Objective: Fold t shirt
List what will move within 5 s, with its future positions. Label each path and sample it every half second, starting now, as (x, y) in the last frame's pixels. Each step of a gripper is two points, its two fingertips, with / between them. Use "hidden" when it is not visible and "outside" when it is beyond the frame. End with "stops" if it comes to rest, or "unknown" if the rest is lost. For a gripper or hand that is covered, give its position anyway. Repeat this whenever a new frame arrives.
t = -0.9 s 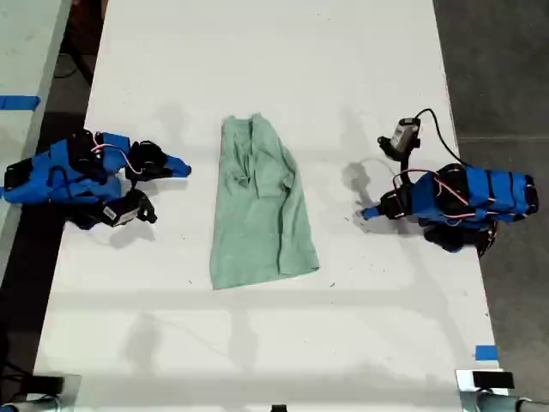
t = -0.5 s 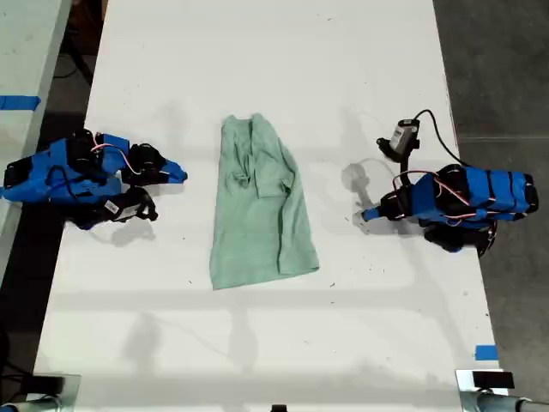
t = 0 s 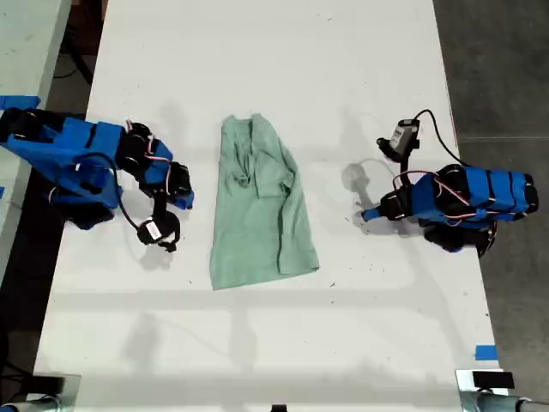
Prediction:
robot's left gripper: (191, 204)/(191, 204) (206, 246)/(224, 250) (223, 250)/(225, 251) (225, 242)/(225, 242) (225, 242)/(225, 242) (217, 254)/(218, 254) (235, 239)/(236, 240) (261, 236)/(264, 236) (260, 238)/(280, 245) (195, 205)/(211, 199) (183, 219)/(184, 218)

